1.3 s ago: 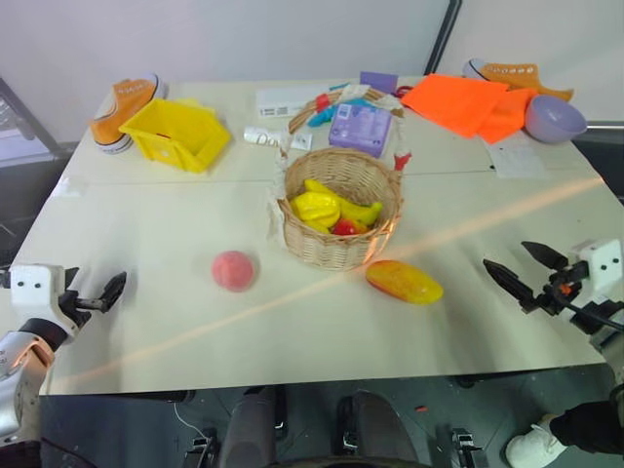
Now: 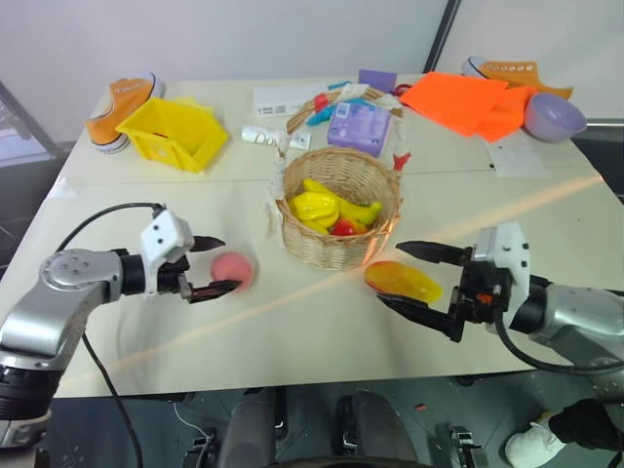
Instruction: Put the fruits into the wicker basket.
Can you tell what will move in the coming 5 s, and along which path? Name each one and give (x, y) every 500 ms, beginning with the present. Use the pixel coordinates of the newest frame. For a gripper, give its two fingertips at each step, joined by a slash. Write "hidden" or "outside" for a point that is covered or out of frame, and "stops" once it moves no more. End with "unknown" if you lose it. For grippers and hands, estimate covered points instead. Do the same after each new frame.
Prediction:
pink peach: (232, 270) (275, 251) (329, 226) (351, 219) (352, 224) (346, 219) (348, 224) (345, 226) (346, 222) (422, 196) (502, 199)
yellow-red mango: (404, 282) (404, 282) (404, 282) (404, 282) (404, 282) (404, 257) (366, 192) (359, 185) (365, 189) (447, 166) (533, 178)
wicker basket: (340, 200) (342, 200) (345, 200) (346, 200) (346, 200) (342, 197) (343, 200) (340, 201) (343, 197) (426, 171) (509, 179)
left gripper: (243, 283)/(226, 243) (287, 260)/(267, 220) (340, 226)/(315, 185) (338, 242)/(317, 197) (299, 291)/(288, 241) (290, 280)/(273, 233) (290, 270)/(271, 226) (297, 258)/(275, 214) (304, 252)/(280, 209) (309, 257)/(285, 214) (314, 256)/(291, 212)
right gripper: (376, 294)/(395, 246) (379, 291)/(399, 244) (385, 284)/(409, 240) (392, 290)/(415, 251) (399, 306)/(419, 272) (400, 281)/(421, 251) (362, 214)/(388, 183) (376, 195)/(409, 164) (398, 178)/(425, 159) (493, 150)/(504, 144) (579, 169)/(591, 168)

